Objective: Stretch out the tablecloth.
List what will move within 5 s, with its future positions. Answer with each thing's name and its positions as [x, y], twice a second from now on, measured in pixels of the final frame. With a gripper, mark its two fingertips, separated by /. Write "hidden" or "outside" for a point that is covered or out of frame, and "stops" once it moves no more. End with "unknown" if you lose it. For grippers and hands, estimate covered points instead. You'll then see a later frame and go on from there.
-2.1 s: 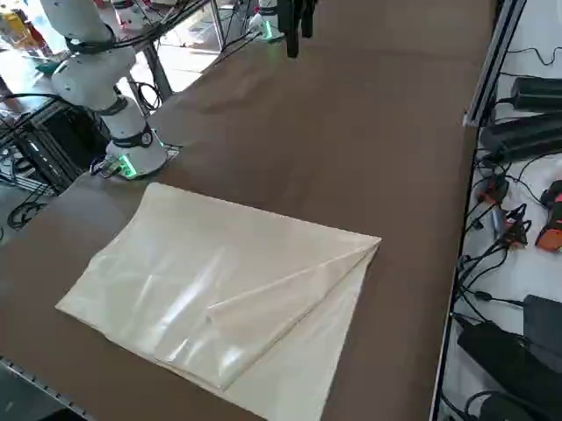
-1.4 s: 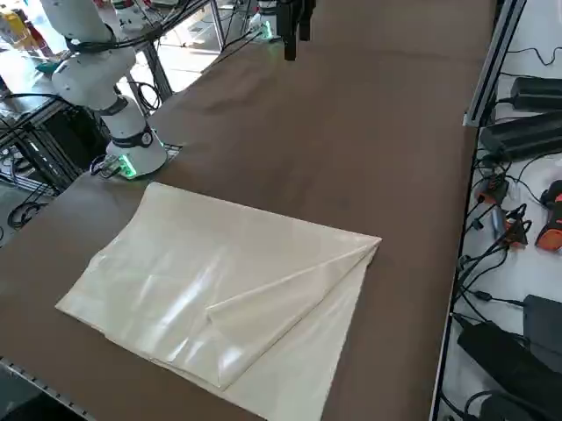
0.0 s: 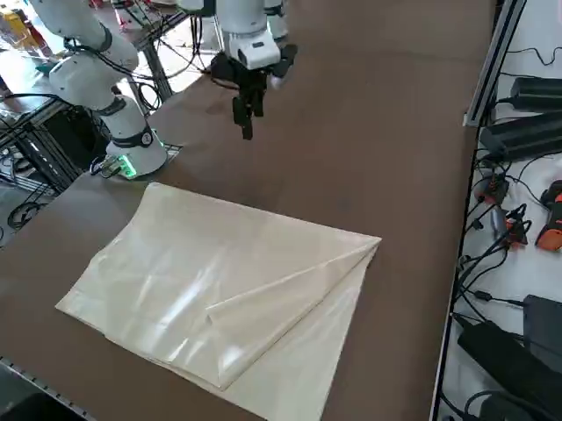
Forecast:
gripper: [246, 139]/[258, 117] [215, 175]/[223, 149] [211, 214]/[212, 189] [228, 239]/[220, 218] [239, 267]/[225, 247] [243, 292]/[227, 271] [227, 311]/[213, 288] [231, 317]/[215, 295] [234, 317]/[218, 296] [232, 315]/[223, 303] [230, 312]/[228, 309]

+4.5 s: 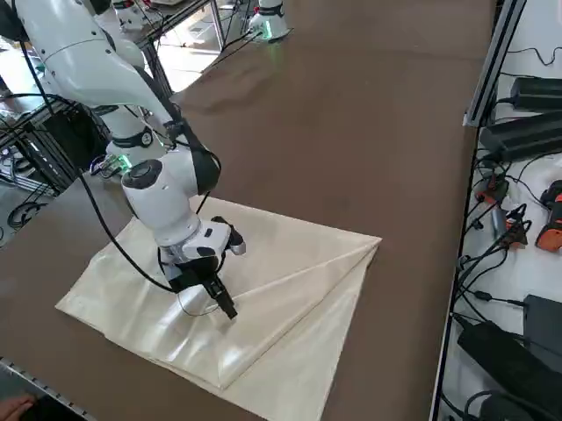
cream plastic tablecloth: [230, 294] [230, 294] [230, 294] [230, 294] [231, 293] [231, 292] [232, 291] [233, 289] [236, 285] [238, 281] [241, 276]
gripper: [232, 315]/[223, 303] [230, 312]/[228, 309] [232, 309]/[232, 309] [248, 293]/[248, 293] [266, 269]/[266, 269] [287, 241]/[287, 240] [301, 223]/[301, 223] [318, 207]/[318, 207] [328, 192]/[328, 191] [340, 175]/[340, 174] [349, 164]/[349, 164]

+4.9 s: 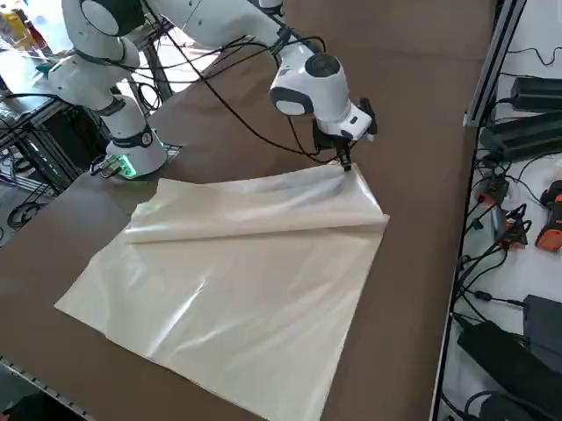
cream plastic tablecloth: [241, 277] [242, 274] [244, 271] [245, 268] [246, 265] [248, 263] [251, 260] [252, 258] stops
gripper: [347, 167]/[347, 166] [357, 160]/[357, 159] [365, 155]/[365, 154] [373, 149]/[373, 149] [379, 145]/[379, 144] [382, 138]/[383, 138] [389, 133]/[389, 133] [393, 134]/[393, 133] [394, 134]/[395, 134] stops

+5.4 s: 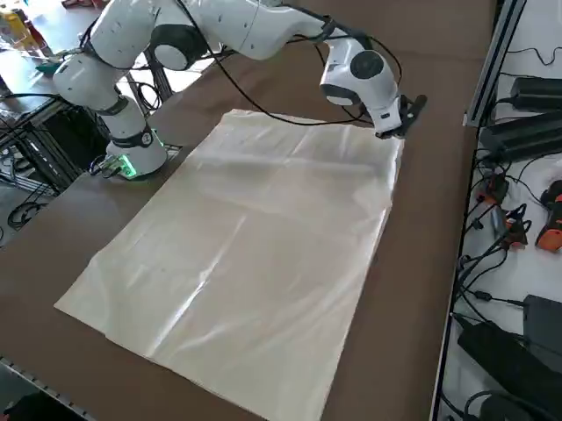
gripper: [398, 133]/[399, 132] [396, 140]/[405, 126] [393, 143]/[409, 120] [389, 153]/[404, 130] [367, 154]/[379, 134] [336, 163]/[342, 153] [318, 171]/[322, 166] [315, 176]/[318, 171] [314, 176]/[314, 176] [313, 174]/[313, 174] [315, 171]/[315, 171]

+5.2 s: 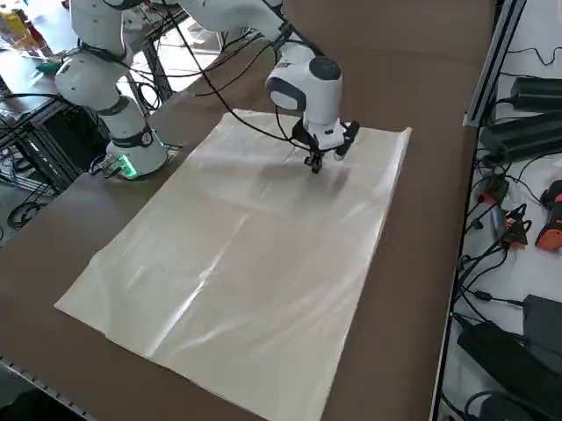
gripper: [317, 169]/[317, 169] [323, 162]/[323, 162] [330, 156]/[330, 156] [337, 148]/[337, 148] [343, 142]/[343, 141] [347, 135]/[347, 135] [352, 129]/[352, 129] [361, 118]/[362, 118] [365, 106]/[370, 93] [363, 95]/[370, 72] [353, 72]/[358, 53]

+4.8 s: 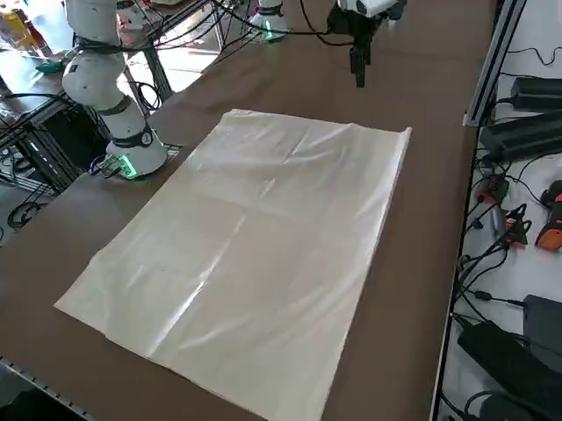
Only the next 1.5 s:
gripper: [361, 87]/[367, 65] [339, 56]/[346, 39] [309, 40]/[322, 23] [292, 45]/[307, 27]

